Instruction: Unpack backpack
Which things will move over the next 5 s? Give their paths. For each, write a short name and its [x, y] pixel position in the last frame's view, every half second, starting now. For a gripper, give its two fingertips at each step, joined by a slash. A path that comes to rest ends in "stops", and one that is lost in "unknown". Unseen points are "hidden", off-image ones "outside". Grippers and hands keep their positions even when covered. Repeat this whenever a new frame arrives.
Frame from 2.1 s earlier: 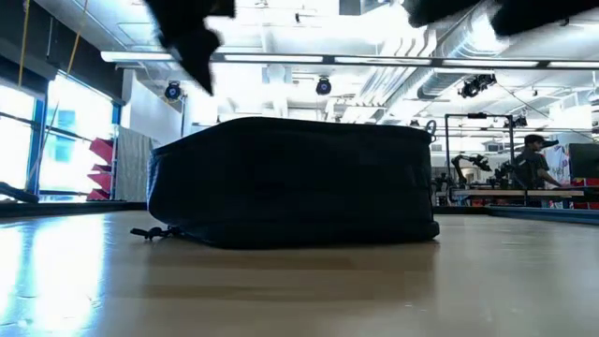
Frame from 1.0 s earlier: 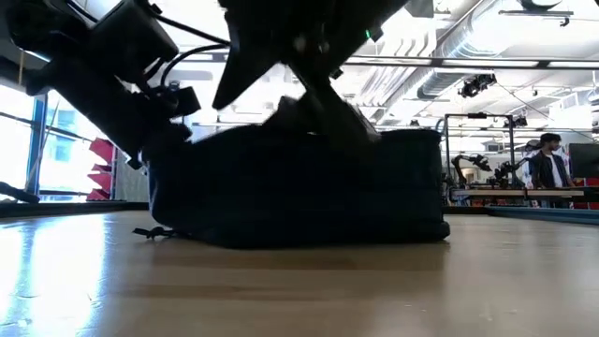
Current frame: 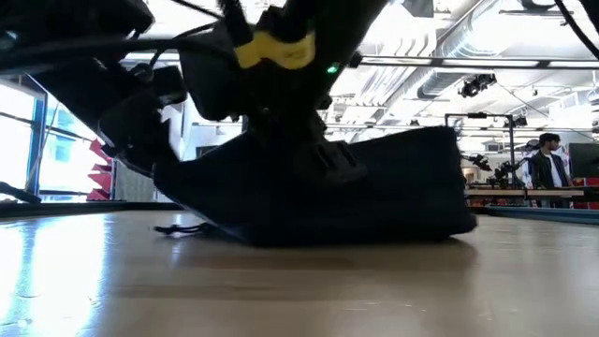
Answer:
dark navy backpack: [314, 186] [353, 164] [355, 164] [347, 170] [340, 175] [339, 176] [338, 176] [331, 178] [307, 186] [281, 186] [259, 186]
teal smartphone: hidden [243, 28] hidden hidden hidden hidden hidden hidden [470, 219] stops
white mesh pouch with blue zipper: hidden hidden hidden hidden hidden hidden hidden hidden hidden [295, 172] [269, 175]
robot's left gripper: [189, 186]/[193, 185] [155, 184]/[161, 187] [174, 166]/[180, 167] [186, 146]/[192, 145] [188, 146]/[193, 145] [188, 133]/[193, 130] [205, 47]/[206, 36] [300, 39]/[297, 21] [257, 194]/[260, 200] [217, 182]/[219, 188] [192, 186]/[192, 190]
robot's right gripper: [251, 165]/[249, 162] [273, 52]/[272, 51] outside [472, 120]/[472, 120] [469, 181]/[472, 175] [468, 203]/[474, 183] [488, 181]/[483, 160] [430, 108]/[416, 113] [396, 170]/[396, 181] [369, 154]/[372, 194] [353, 150]/[366, 194]

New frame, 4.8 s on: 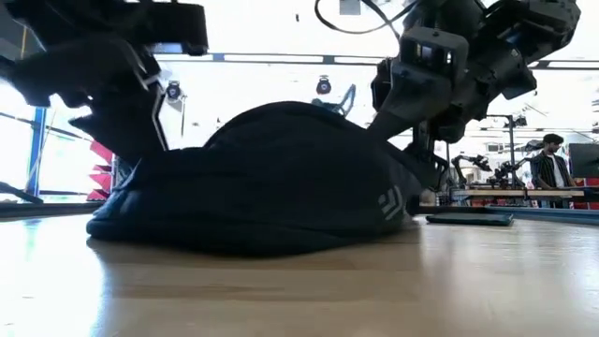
dark navy backpack: [260, 184] [257, 189] [241, 190] [240, 186] [232, 185] [232, 185] [222, 185] [206, 181] [199, 180] [194, 180] [190, 180]
blue first aid kit: hidden [270, 182] [268, 159] [284, 108] [354, 51] [421, 152] [426, 177] [427, 198] stops
white mesh pouch with blue zipper: [267, 171] [271, 180] [251, 181] [234, 178] [223, 174] [223, 174] [215, 173] [215, 169] [211, 168] [206, 168] [201, 168]
robot's left gripper: [175, 173]/[174, 177] [227, 197]/[227, 199] [219, 192]/[220, 193] [173, 191]/[173, 193] [157, 195]/[157, 196] [157, 195]/[157, 196] [149, 199]/[149, 200] [139, 148]/[139, 149] [149, 74]/[148, 73] [104, 116]/[101, 118] [75, 114]/[66, 119]
robot's right gripper: [362, 150]/[370, 194] [329, 162]/[344, 207] [309, 124]/[312, 171] [300, 94]/[302, 119] [360, 44]/[366, 60] [420, 148]/[432, 157] [422, 166]/[446, 189] [433, 168]/[465, 184] [415, 97]/[420, 123] [368, 74]/[341, 111] [278, 134]/[268, 146]

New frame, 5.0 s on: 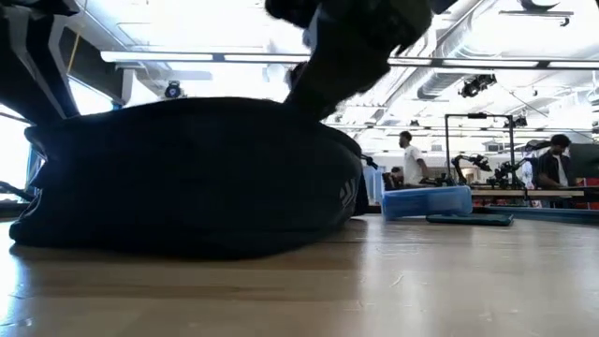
dark navy backpack: [190, 180] [187, 176] [217, 131] [232, 151] [248, 170] [238, 178] [223, 183] [196, 185] [169, 187] [147, 189] [145, 189]
white mesh pouch with blue zipper: [201, 168] [192, 164] [220, 95] [243, 111] [267, 126] [243, 114] [208, 95] [277, 92] [347, 89] [390, 101] [339, 162]
black calculator: hidden hidden hidden hidden hidden hidden [206, 159] [279, 143] [353, 127] [412, 136] [410, 222]
robot's left gripper: [75, 114]/[66, 119] [57, 99]/[49, 104] [46, 71]/[39, 74] [123, 63]/[117, 62] outside [172, 82]/[173, 89] [156, 164]/[155, 174] [142, 208]/[145, 217] [71, 199]/[77, 207] [79, 92]/[85, 97] [145, 7]/outside
robot's right gripper: [278, 134]/[268, 146] [240, 138]/[239, 138] [226, 15]/[226, 16] outside [270, 73]/[270, 73] [258, 53]/[258, 53] [246, 1]/[246, 1] outside outside outside [248, 167]/[248, 167]

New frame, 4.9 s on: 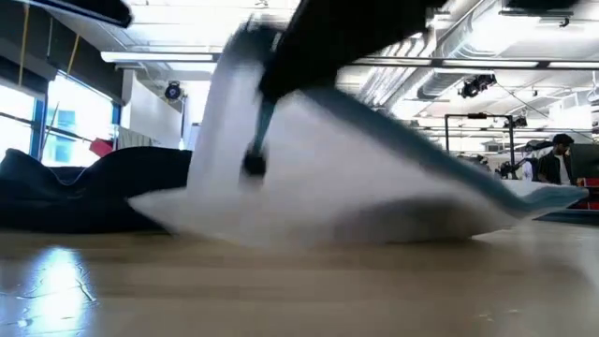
white mesh pouch with blue zipper: [342, 159] [329, 173] [331, 180] [343, 181] [345, 182] [345, 182] [301, 169] [250, 186] [225, 198] [220, 213] [220, 217]
black calculator: [412, 221] [403, 225] [402, 226] [407, 225] [407, 225] [407, 225] [370, 211] [325, 213] [311, 212] stops
red GSE card box: hidden hidden hidden hidden hidden hidden [245, 223] [228, 225] [200, 228] [195, 228] [195, 228]
robot's left gripper: [132, 8]/[131, 1] [183, 53]/[148, 62] [240, 126]/[233, 133] [247, 135]/[247, 135] [261, 125]/[261, 125] [262, 122]/[262, 122] [171, 76]/[171, 76] [84, 137]/[84, 137] outside outside [195, 82]/[200, 87]
robot's right gripper: [263, 105]/[263, 105] [217, 168]/[217, 168] [225, 168]/[225, 168] [342, 134]/[334, 112] [305, 142]/[320, 127] [285, 152]/[286, 151] [432, 183]/[432, 183] [527, 204]/[527, 204] [525, 158]/[525, 158] [476, 166]/[457, 141] [395, 328]/[342, 266]

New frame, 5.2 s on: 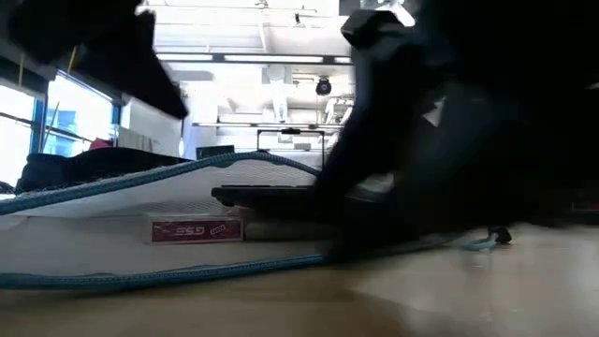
white mesh pouch with blue zipper: [220, 217] [209, 189] [210, 203] [205, 208] [188, 208] [174, 209] [178, 215] [179, 209] [182, 203] [177, 227] [173, 256]
black calculator: [308, 209] [312, 210] [325, 210] [321, 208] [304, 204] hidden [295, 208] hidden [292, 192] [353, 133] [426, 85]
red GSE card box: [195, 228] [199, 229] [205, 229] [216, 228] [229, 226] hidden hidden hidden hidden [198, 227] [285, 215]
robot's left gripper: [180, 97]/[184, 104] [186, 188]/[186, 200] [192, 191]/[192, 203] [190, 193]/[190, 205] [199, 193]/[199, 205] [175, 160]/[176, 168] [188, 164]/[188, 167] [230, 204]/[230, 204] [236, 218]/[236, 218] [205, 202]/[205, 202] [232, 112]/[232, 112]
robot's right gripper: [316, 247]/[302, 206] [301, 209]/[297, 178] [332, 248]/[305, 182] [351, 244]/[325, 180] [309, 220]/[305, 195] [308, 219]/[308, 219] [355, 212]/[343, 188] [325, 246]/[311, 208] [306, 232]/[295, 198] [365, 129]/[360, 123] [427, 16]/[426, 12]

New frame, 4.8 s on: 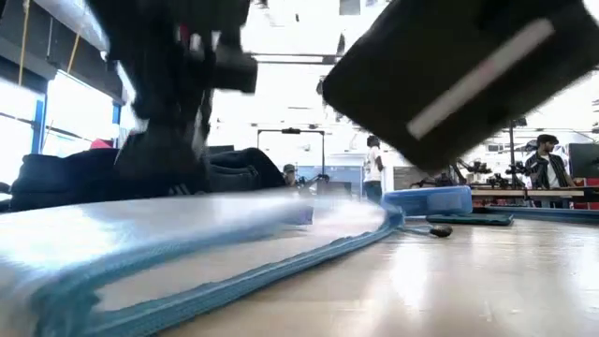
white mesh pouch with blue zipper: [173, 255] [173, 258] [173, 258] [173, 258] [176, 259] [190, 260] [203, 262] [206, 256] [202, 261] [200, 262] [195, 262]
black calculator: [459, 61] [376, 122] [339, 192] [343, 197] [346, 201] stops
robot's left gripper: [209, 168]/[209, 168] [196, 67]/[196, 67] [166, 17]/[166, 17] [153, 39]/[153, 39] [118, 145]/[118, 145] [151, 232]/[151, 232] stops
robot's right gripper: [471, 30]/[465, 26] [367, 118]/[368, 114] [307, 190]/[311, 183] [334, 158]/[334, 142] [415, 246]/[396, 223] [315, 231]/[314, 225] [463, 228]/[451, 211] [444, 235]/[441, 227] [444, 218]/[441, 213] [467, 225]/[466, 223] [433, 227]/[434, 226]

